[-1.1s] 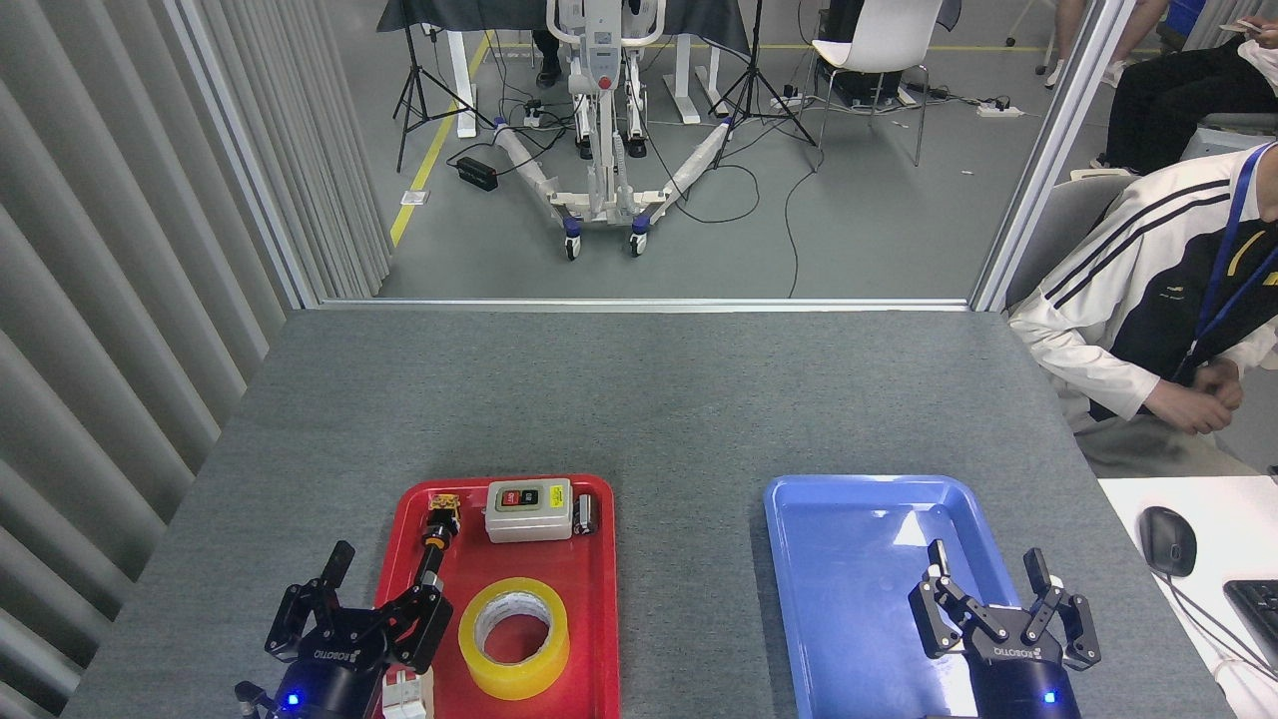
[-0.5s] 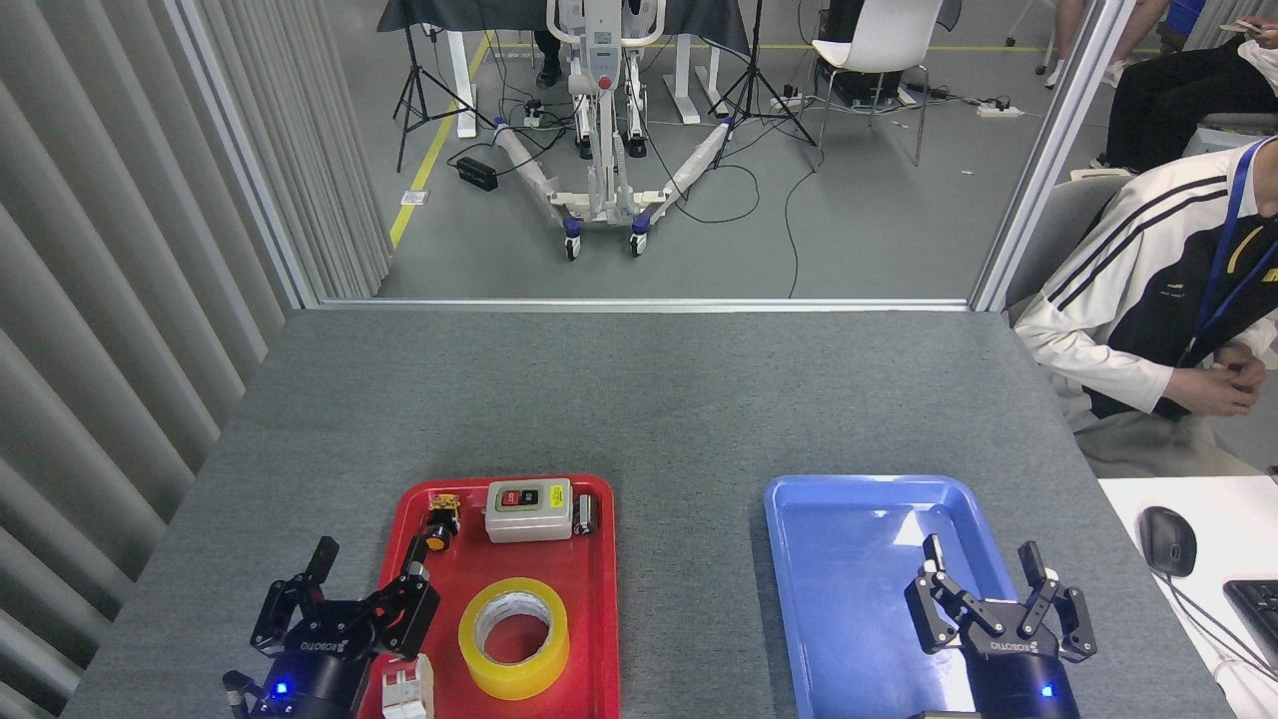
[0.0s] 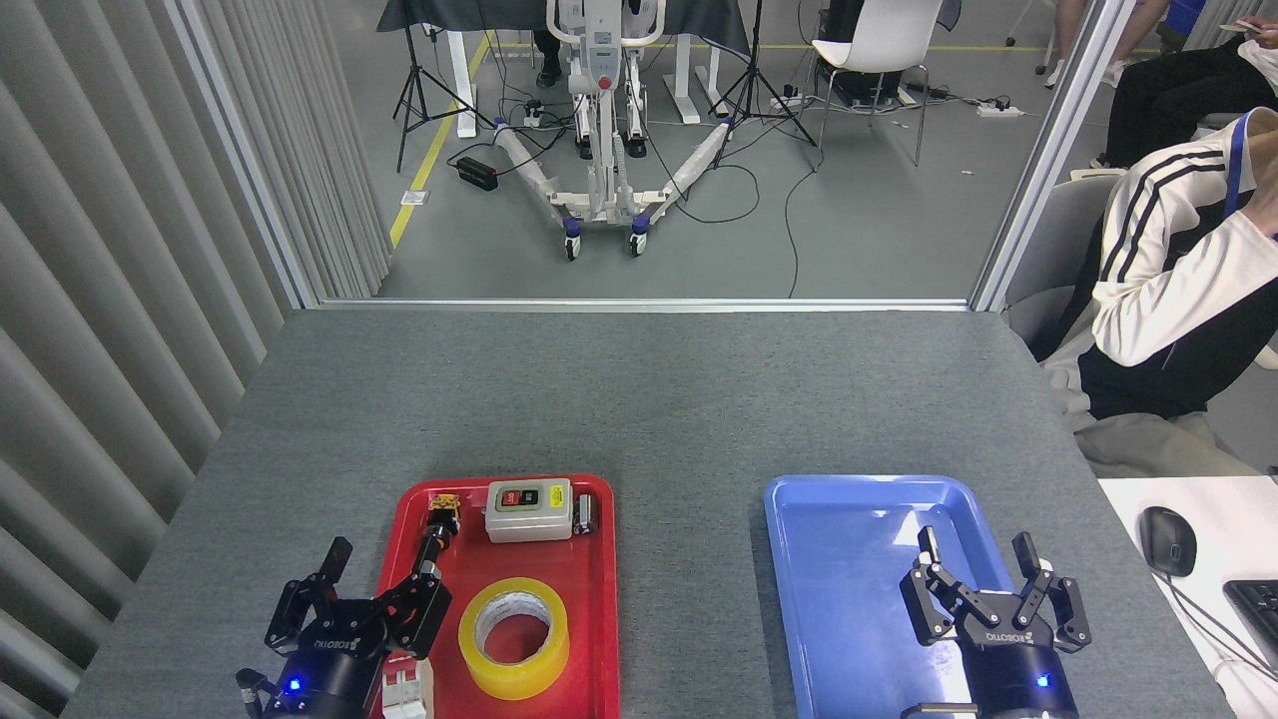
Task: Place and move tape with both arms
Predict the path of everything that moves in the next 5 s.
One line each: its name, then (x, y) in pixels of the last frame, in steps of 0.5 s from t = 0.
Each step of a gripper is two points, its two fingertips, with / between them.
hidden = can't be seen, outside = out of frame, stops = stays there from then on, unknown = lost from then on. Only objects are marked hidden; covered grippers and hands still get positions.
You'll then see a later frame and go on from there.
yellow tape roll: (513, 637) (513, 637) (513, 637) (513, 637) (511, 639) (601, 601) (691, 576) (709, 581) (714, 591) (737, 601) (774, 590)
robot's left gripper: (346, 536)/(427, 533) (453, 544)/(525, 563) (451, 571)/(519, 595) (463, 596)/(513, 612) (475, 618)/(475, 618) (585, 561)/(585, 561) (668, 552)/(668, 552) (684, 554)/(684, 554) (686, 561)/(686, 561) (701, 577)/(701, 577) (624, 504)/(658, 534)
robot's right gripper: (1017, 532)/(928, 527) (1016, 528)/(928, 523) (1016, 526)/(928, 522) (1015, 533)/(927, 528) (1014, 533)/(926, 528) (1014, 533)/(926, 530) (1013, 534)/(924, 533) (954, 561)/(886, 611) (811, 601)/(762, 685) (726, 649)/(719, 663) (733, 653)/(733, 653)

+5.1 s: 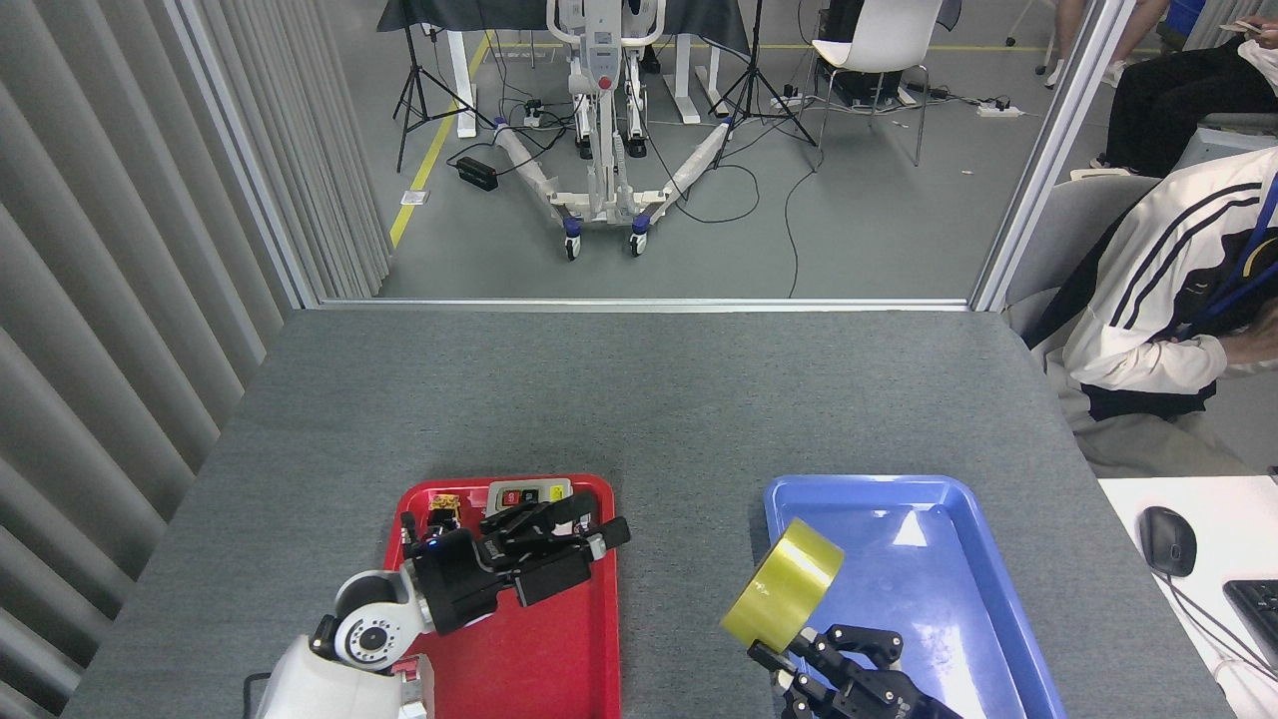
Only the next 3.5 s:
yellow tape roll: (783, 587) (940, 573) (976, 583) (977, 597) (946, 614) stops
robot's left gripper: (587, 498)/(621, 524) (421, 522)/(501, 532) (404, 514)/(485, 529) (393, 512)/(476, 527) (397, 512)/(478, 530) (363, 518)/(450, 531) (339, 541)/(431, 550) (339, 542)/(431, 550)
robot's right gripper: (757, 632)/(757, 632) (921, 592)/(921, 592) (975, 628)/(949, 656) (989, 602)/(929, 655) (972, 594)/(911, 647) (1035, 521)/(944, 522) (1035, 535)/(945, 529) (1033, 540)/(943, 534)

